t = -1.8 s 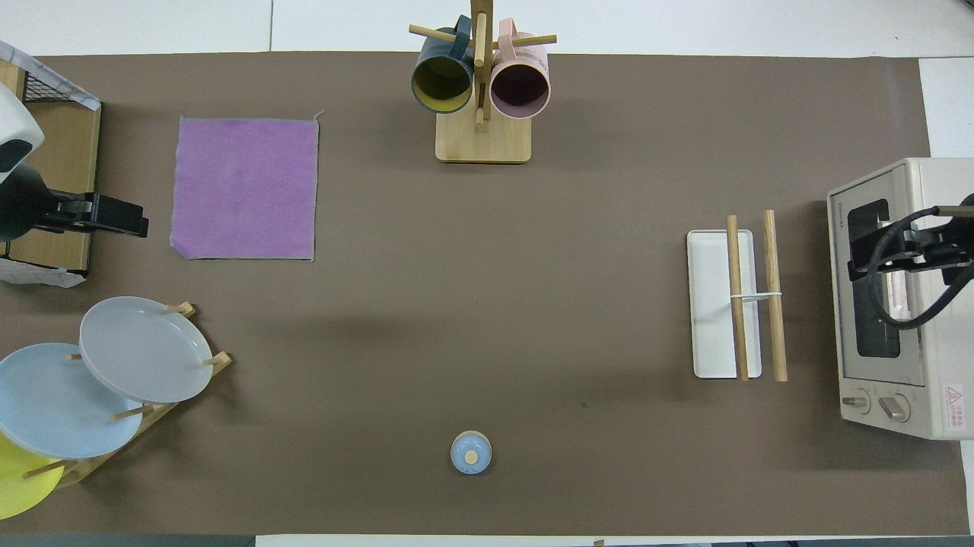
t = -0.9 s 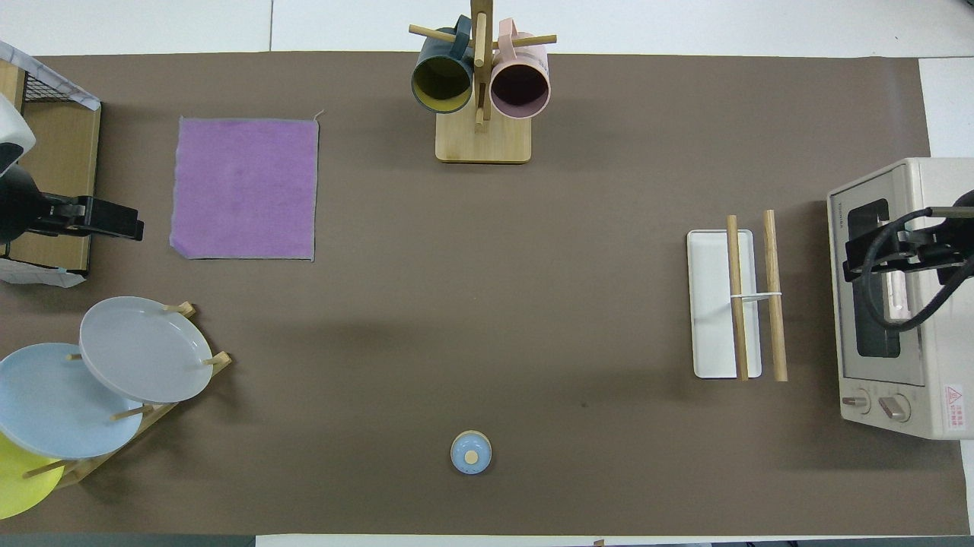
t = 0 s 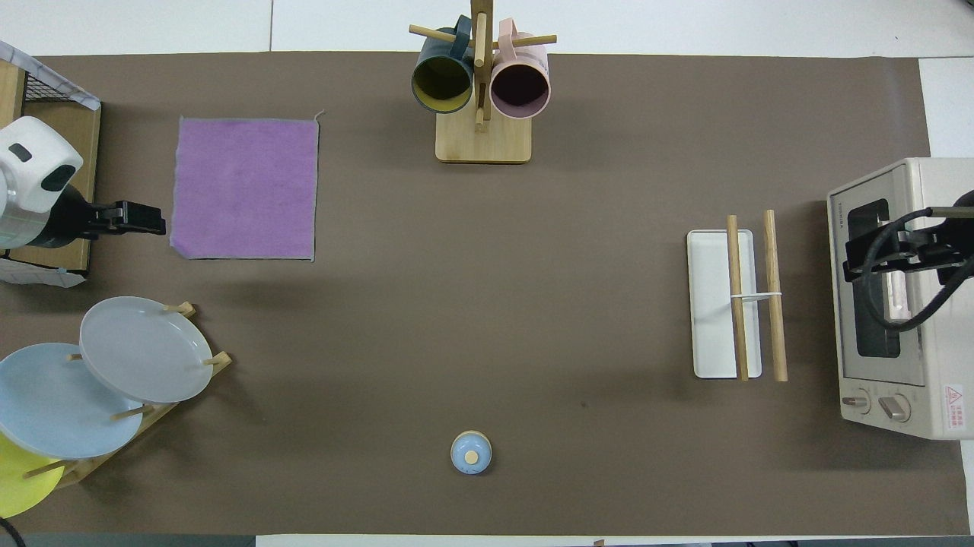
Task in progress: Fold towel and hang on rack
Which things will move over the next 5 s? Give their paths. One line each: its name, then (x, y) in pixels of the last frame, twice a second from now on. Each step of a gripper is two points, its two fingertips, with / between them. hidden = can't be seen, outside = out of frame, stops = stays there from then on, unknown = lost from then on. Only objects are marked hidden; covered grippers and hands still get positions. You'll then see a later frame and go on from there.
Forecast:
purple and gray towel: (245, 188) (245, 188) (245, 188) (245, 188) (245, 188) (245, 188) (245, 188) (258, 190) (285, 195) (298, 199) (298, 199)
robot's left gripper: (150, 228)/(85, 232) (177, 217)/(129, 233) (175, 219)/(137, 235) (177, 227)/(149, 241) (179, 234)/(158, 245) (176, 238)/(165, 245) (171, 242)/(170, 242) (167, 228)/(166, 228) (297, 239)/(296, 238) (312, 257)/(311, 257) (295, 235)/(252, 229)
robot's right gripper: (940, 274)/(851, 272) (940, 274)/(851, 272) (939, 274)/(850, 272) (943, 274)/(854, 271) (943, 276)/(854, 273) (933, 272)/(844, 271) (907, 270)/(823, 268) (908, 270)/(823, 269) (907, 271)/(823, 269) (902, 270)/(818, 268) (899, 269)/(817, 267)

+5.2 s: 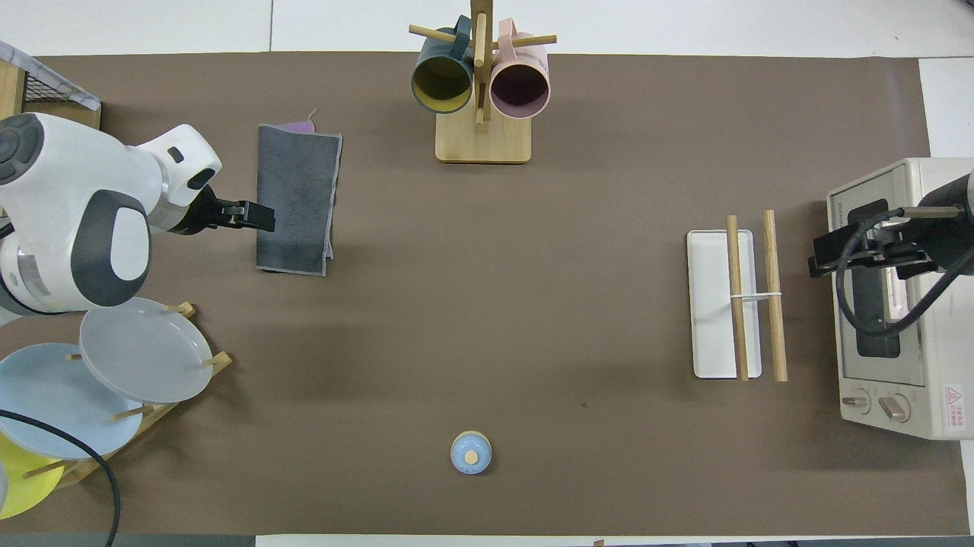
purple and gray towel: (298, 199) (298, 199) (298, 199) (298, 199) (299, 199) (303, 197) (302, 196) (309, 208) (337, 222) (366, 231) (382, 244)
robot's left gripper: (269, 224)/(216, 221) (280, 224)/(237, 226) (283, 225)/(245, 227) (283, 222)/(250, 225) (283, 223)/(268, 224) (276, 223)/(275, 223) (261, 206)/(260, 207) (282, 204)/(281, 205) (312, 202)/(312, 204) (334, 183)/(335, 185) (354, 209)/(355, 210)
robot's right gripper: (898, 269)/(815, 267) (868, 264)/(793, 259) (767, 293)/(711, 251) (707, 302)/(674, 231) (682, 305)/(654, 230) (636, 302)/(614, 224) (617, 300)/(597, 222) (539, 303)/(527, 225) (468, 289)/(474, 210) (416, 289)/(431, 213) (377, 290)/(391, 214)

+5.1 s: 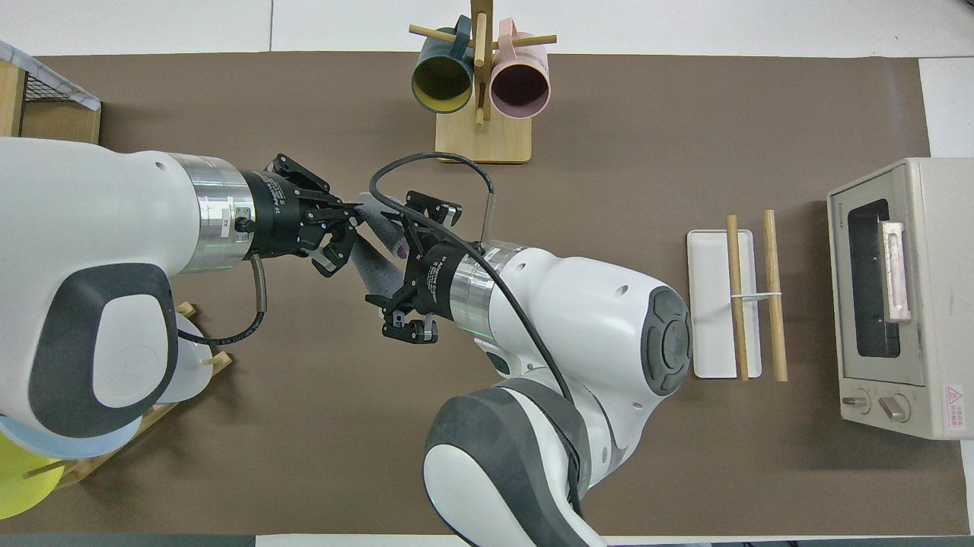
purple and gray towel: (385, 248) (382, 249) (380, 258) (400, 262) (464, 276) (561, 303) (643, 294) (717, 282) (742, 263) stops
robot's left gripper: (355, 212)/(356, 213) (356, 214)/(357, 215) (357, 215)/(358, 217) (350, 209)/(368, 240) (320, 183)/(345, 256) (251, 168)/(244, 243) (198, 190)/(150, 238) (146, 222)/(66, 232) (149, 245)/(68, 247) (155, 235)/(75, 239) (149, 237)/(68, 240)
robot's right gripper: (373, 294)/(386, 218) (372, 277)/(381, 225) (381, 238)/(382, 236) (393, 264)/(392, 262) (478, 275)/(476, 275) (569, 271)/(568, 271) (699, 257)/(697, 257) (796, 247)/(794, 248) (831, 250)/(829, 250) (851, 265)/(850, 266) (875, 258)/(827, 279)

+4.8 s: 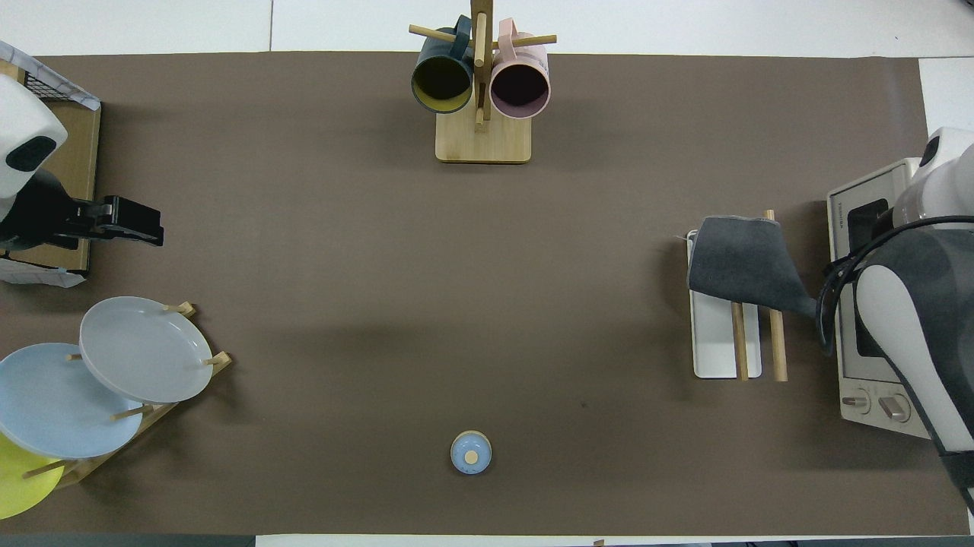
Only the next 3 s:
robot's right gripper: (867, 263)/(836, 277) (890, 246)/(821, 273) (930, 248)/(848, 262) (958, 230)/(873, 242) (962, 224)/(875, 235) outside/(899, 249) outside/(897, 249)

